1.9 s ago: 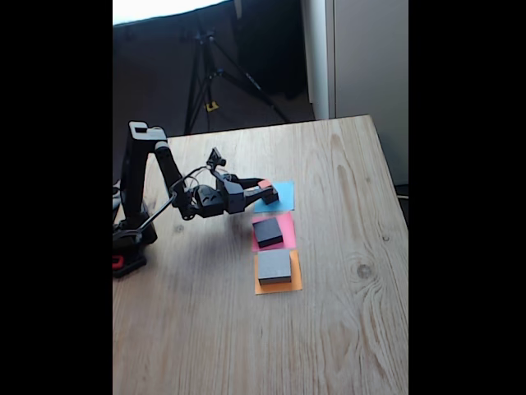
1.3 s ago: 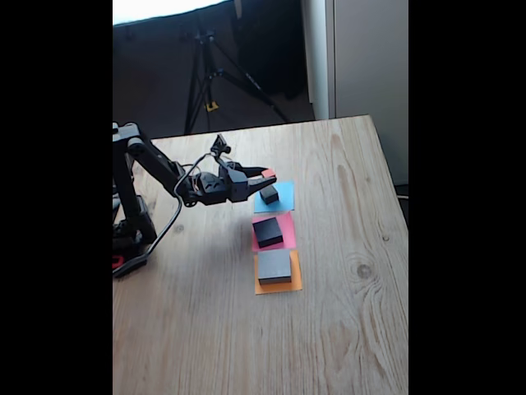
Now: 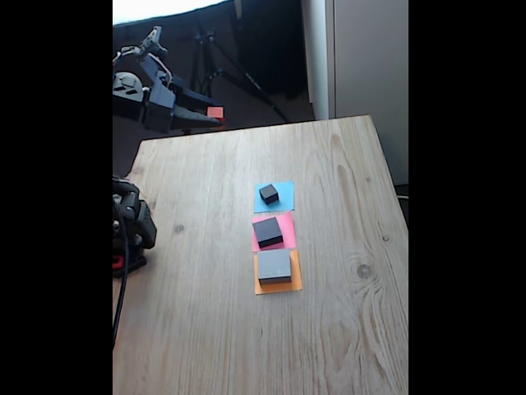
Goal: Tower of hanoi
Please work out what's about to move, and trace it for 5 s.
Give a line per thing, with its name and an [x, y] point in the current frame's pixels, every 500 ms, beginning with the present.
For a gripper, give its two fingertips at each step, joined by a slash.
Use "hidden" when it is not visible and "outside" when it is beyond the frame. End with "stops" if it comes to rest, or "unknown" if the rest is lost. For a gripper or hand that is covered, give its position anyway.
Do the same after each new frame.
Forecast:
small red cube: [215, 115] [222, 167] [247, 237] [262, 248] [272, 255] stops
black robot gripper: [222, 123]/[220, 106] [226, 178]/[228, 164] [251, 246]/[253, 232] [267, 257]/[270, 242] [278, 263]/[279, 248] [276, 265]/[279, 251] [275, 266]/[278, 250] [276, 262]/[281, 238] [260, 239]/[262, 225] [228, 191]/[227, 183] [193, 142]/[192, 135]

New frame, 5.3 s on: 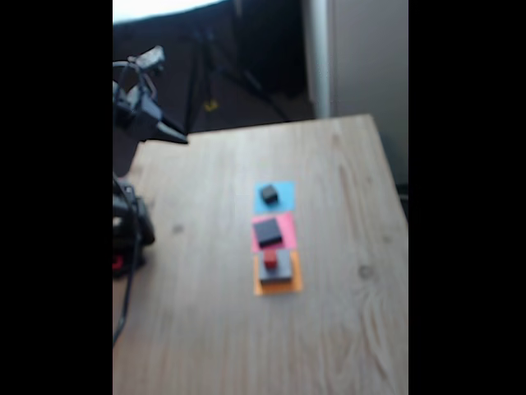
black robot gripper: [188, 142]/[187, 137] [204, 175]/[200, 167] [222, 184]/[214, 171] [239, 192]/[228, 175] [257, 201]/[242, 179] [268, 197]/[251, 177] [277, 199]/[259, 180] [279, 198]/[261, 178] [278, 199]/[262, 181] [276, 200]/[264, 185] [277, 199]/[266, 187]

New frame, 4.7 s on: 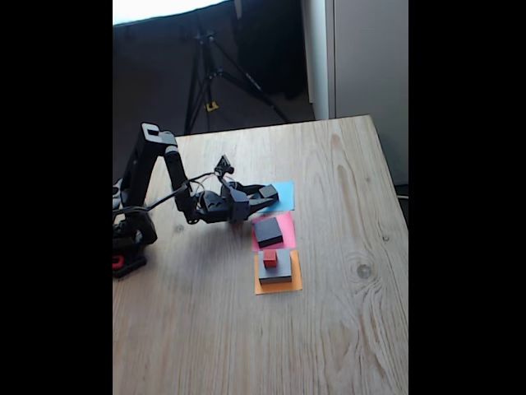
small black cube: [269, 194] [270, 194] [270, 193] [269, 179] [255, 163] [237, 145] [235, 154] [245, 180] [255, 207] [260, 220] [261, 224]
black robot gripper: [276, 200]/[265, 187] [278, 199]/[267, 187] [279, 198]/[268, 187] [278, 184]/[268, 173] [263, 171]/[254, 158] [243, 155]/[236, 140] [241, 164]/[235, 148] [250, 190]/[245, 173] [260, 215]/[255, 198] [265, 228]/[261, 210] [266, 232]/[265, 212]

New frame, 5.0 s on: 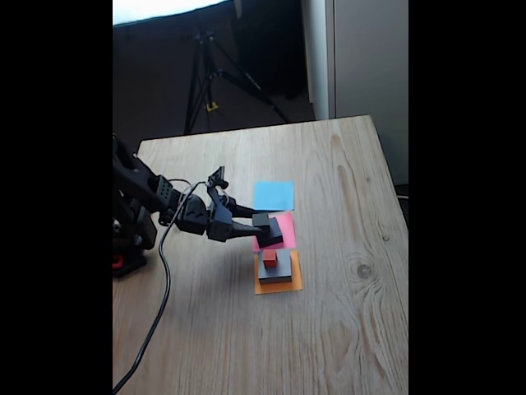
black robot gripper: [266, 232]/[265, 212] [268, 233]/[268, 213] [269, 231]/[269, 212] [269, 224]/[268, 209] [268, 217]/[266, 206] [244, 199]/[244, 191] [222, 188]/[223, 181] [216, 197]/[219, 188] [241, 221]/[246, 203] [265, 241]/[271, 213] [270, 252]/[276, 224]

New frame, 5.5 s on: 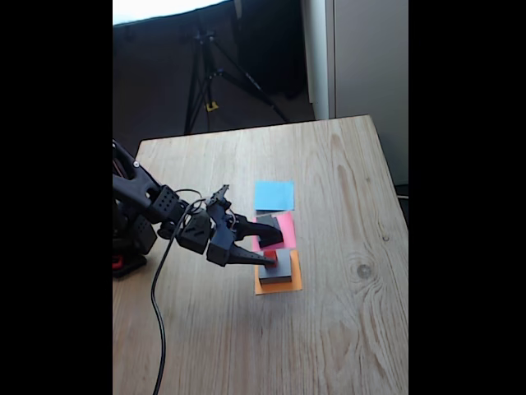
black robot gripper: [275, 263]/[281, 235] [273, 267]/[280, 238] [272, 272]/[280, 242] [273, 273]/[280, 245] [273, 272]/[280, 247] [272, 272]/[278, 250] [270, 272]/[276, 253] [269, 272]/[274, 254] [267, 273]/[272, 256] [265, 273]/[270, 258] [263, 270]/[268, 255]

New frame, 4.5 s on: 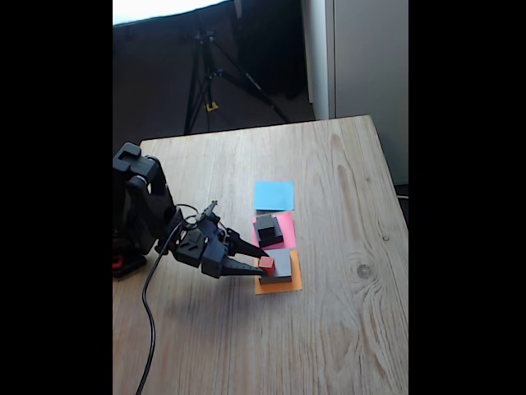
small red cube: [266, 266] [265, 263] [275, 245] [256, 207] [218, 176] [221, 183] [241, 200] [261, 216] stops
black robot gripper: [265, 273]/[270, 258] [263, 270]/[268, 255] [275, 253]/[279, 236] [255, 215]/[258, 199] [218, 184]/[220, 170] [221, 191]/[222, 176] [242, 207]/[241, 193] [262, 223]/[261, 210] stops

